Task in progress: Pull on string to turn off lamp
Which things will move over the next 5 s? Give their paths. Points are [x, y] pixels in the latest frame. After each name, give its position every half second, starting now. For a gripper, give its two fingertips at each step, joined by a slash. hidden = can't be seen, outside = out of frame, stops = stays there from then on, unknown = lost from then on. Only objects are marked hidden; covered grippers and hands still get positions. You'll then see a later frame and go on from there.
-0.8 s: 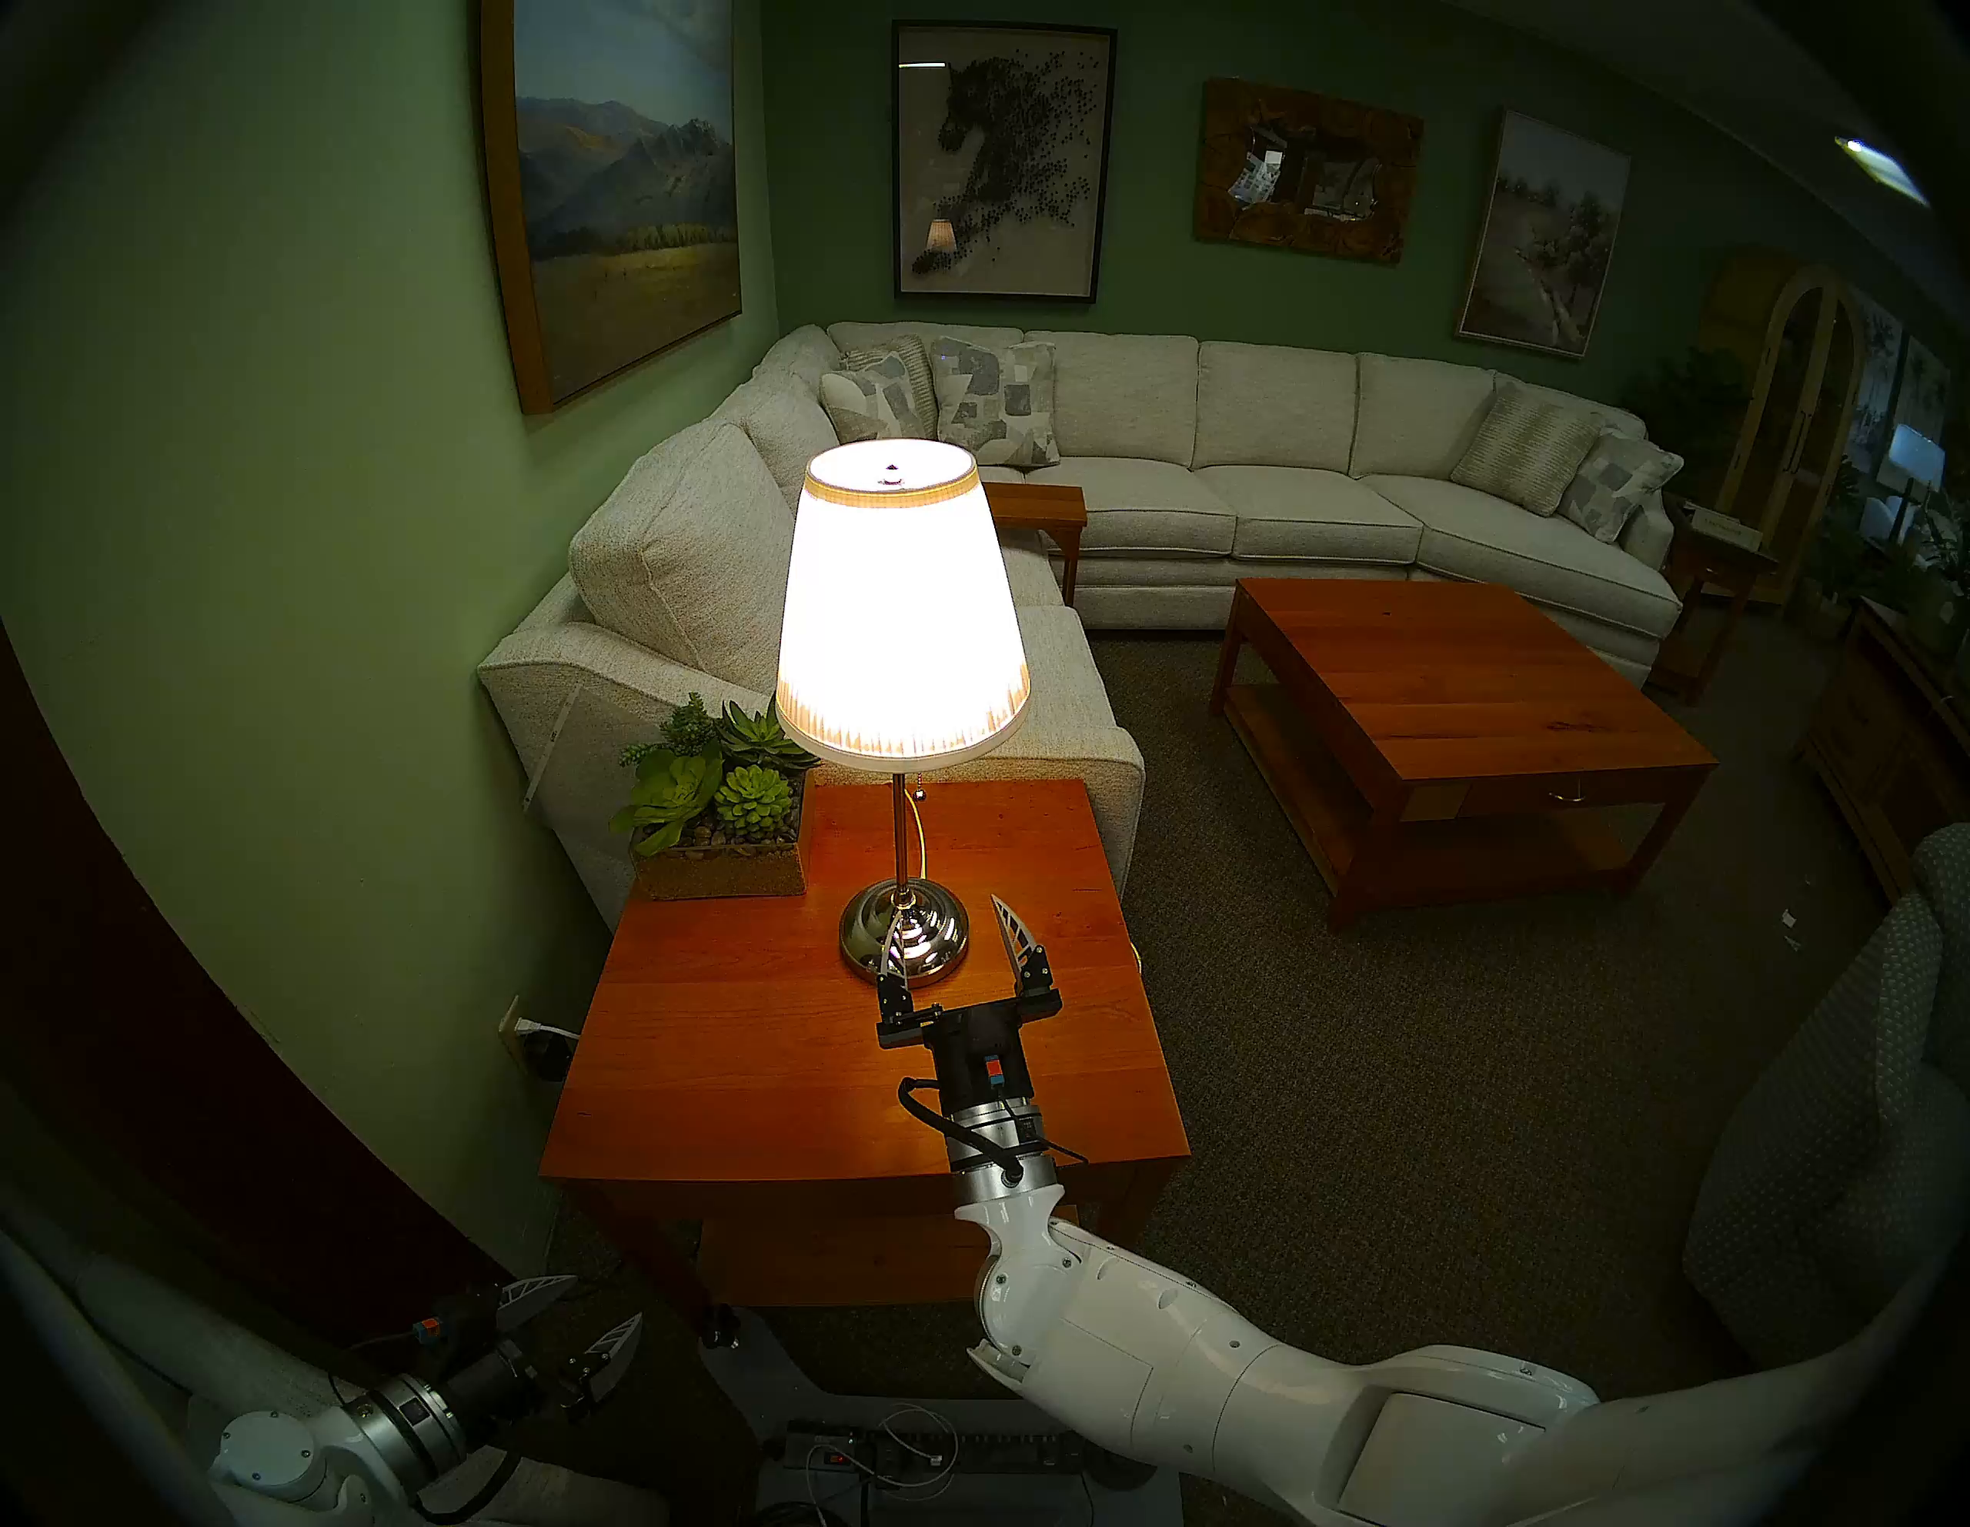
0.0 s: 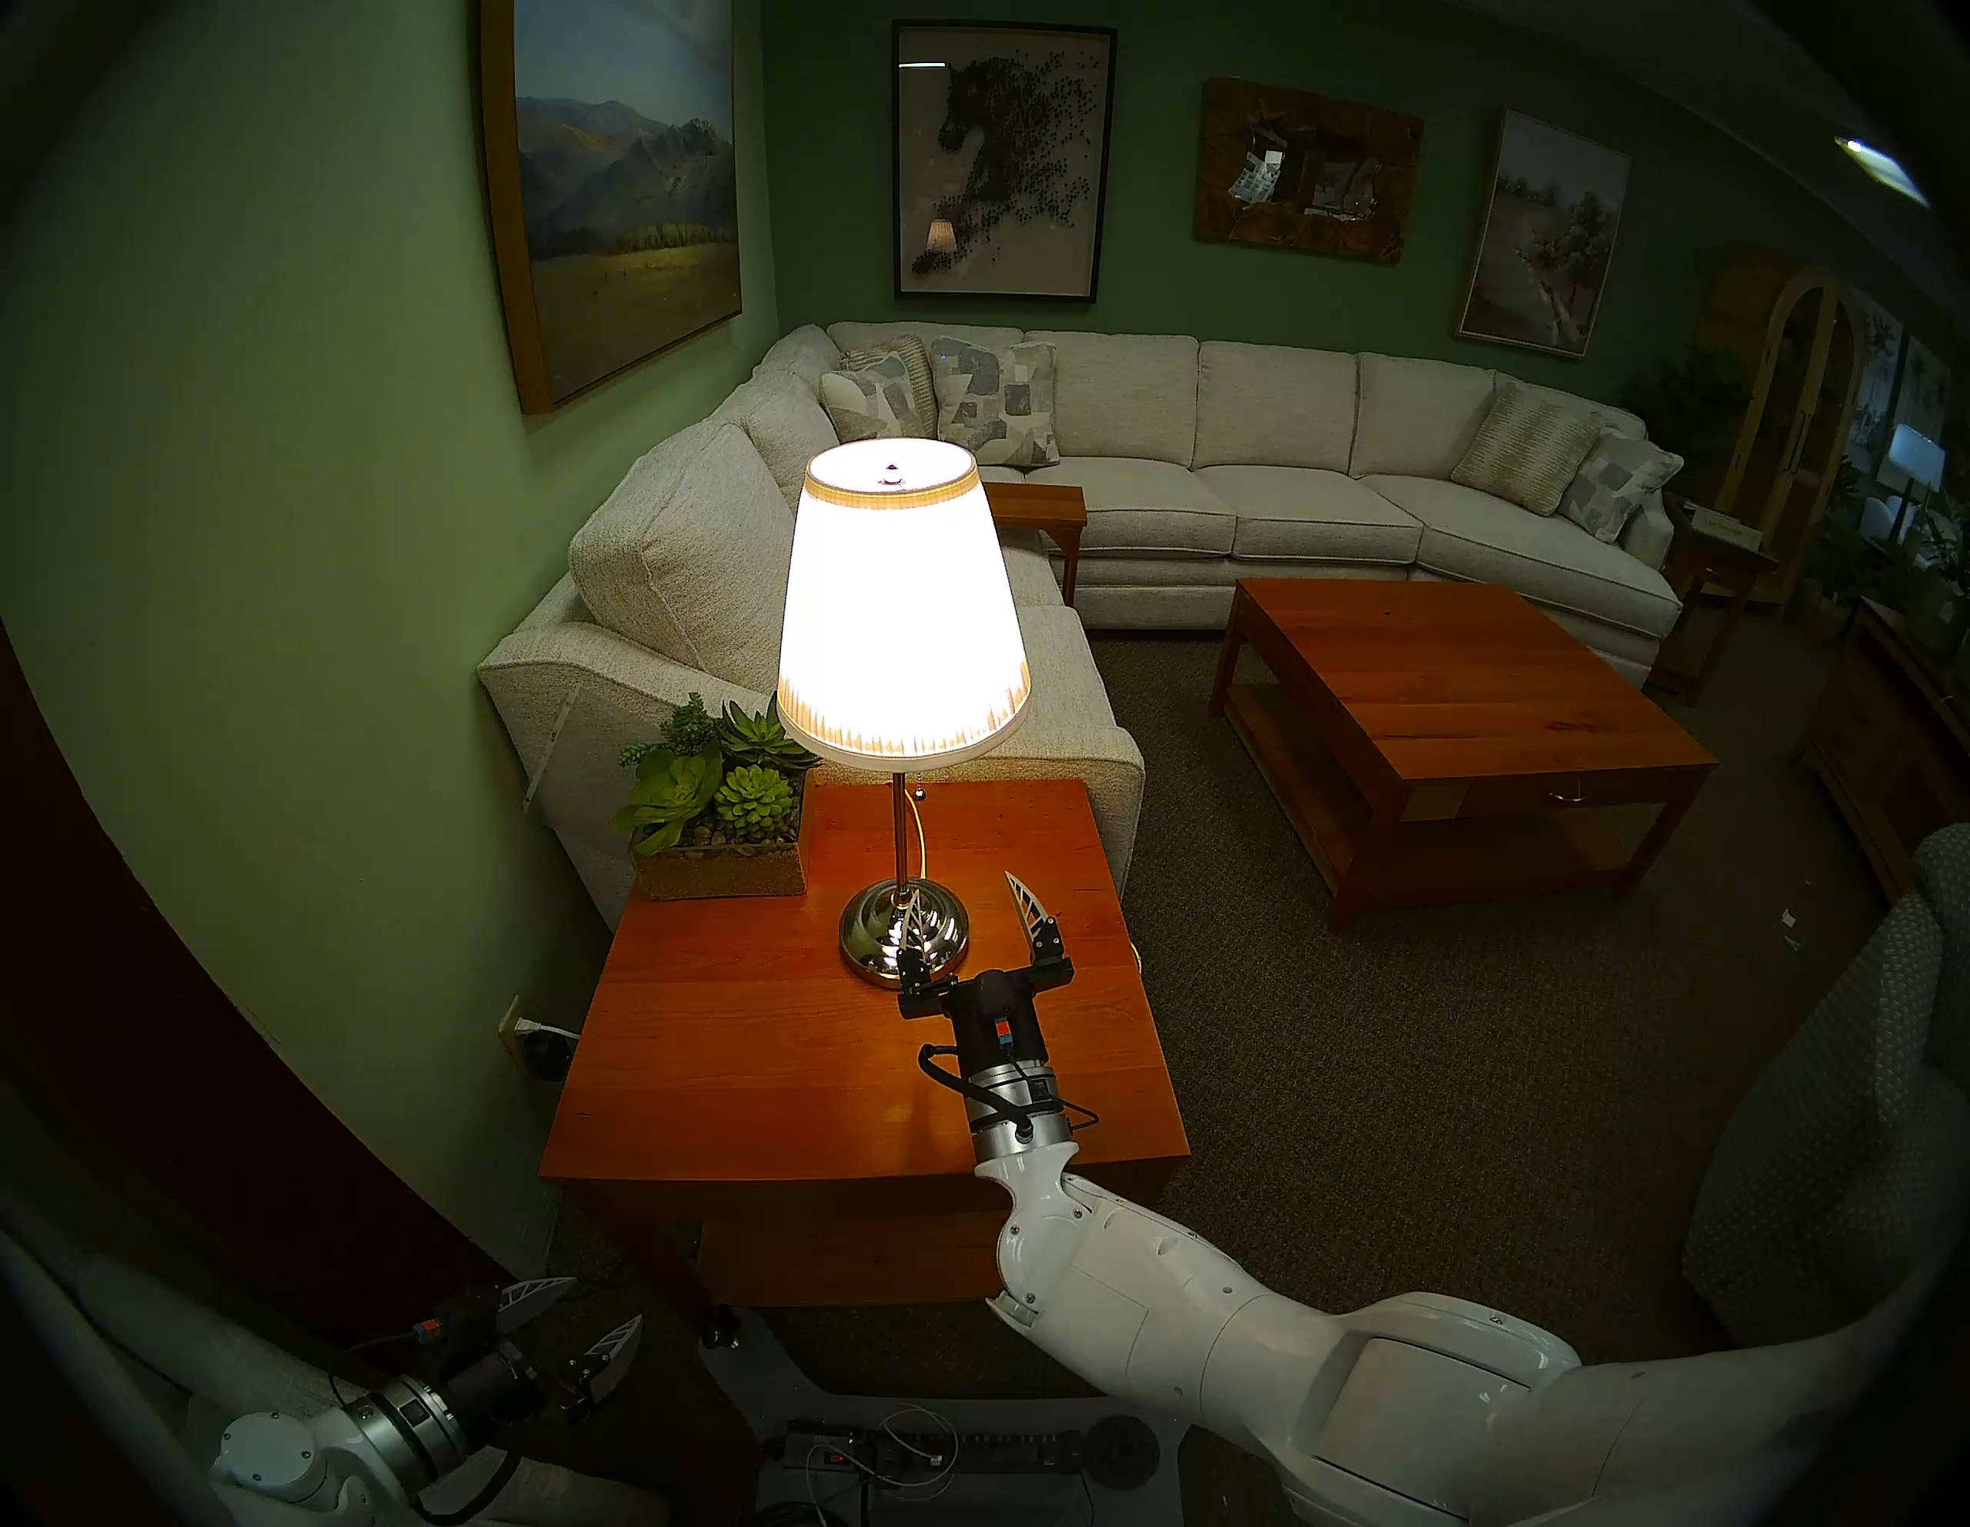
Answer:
robot's right gripper: [1012, 917]/[926, 936] [1015, 859]/[931, 877] [1015, 824]/[934, 843] [1006, 796]/[927, 817] [1000, 787]/[923, 808] [997, 781]/[921, 801] [981, 782]/[916, 799] [925, 793]/[923, 794] [921, 810]/[919, 810] [922, 827]/[920, 828] [939, 818]/[938, 819]

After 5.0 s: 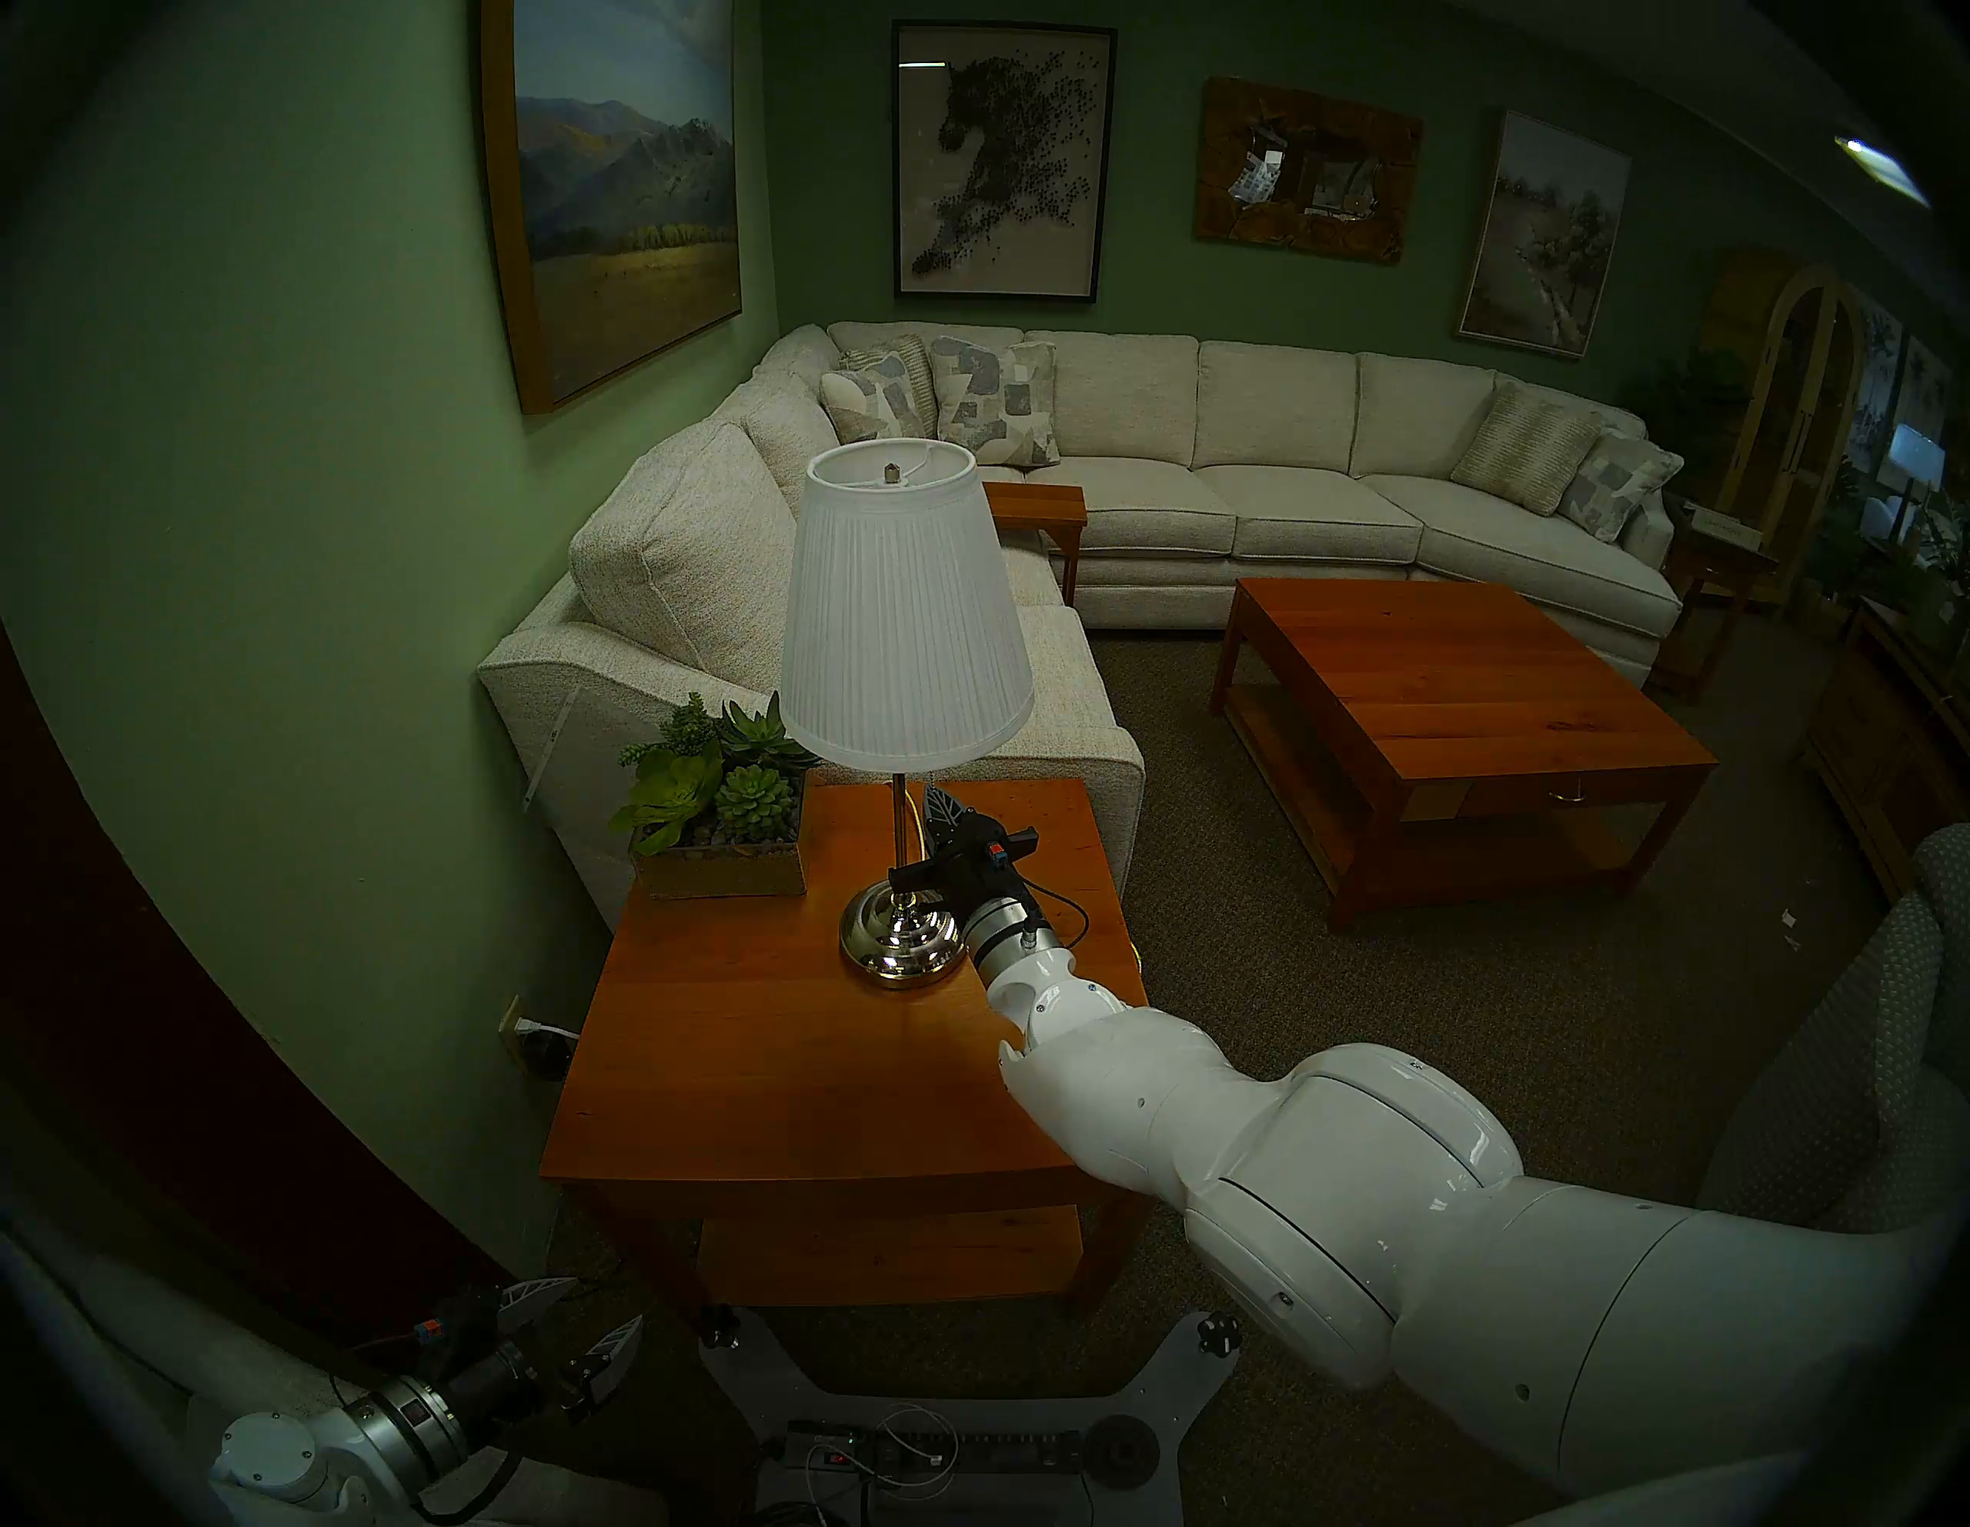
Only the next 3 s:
robot's right gripper: [939, 818]/[938, 819] [941, 806]/[935, 808] [948, 812]/[933, 816] [952, 847]/[930, 853] [999, 892]/[953, 902] [994, 927]/[932, 943] [1017, 879]/[933, 900]

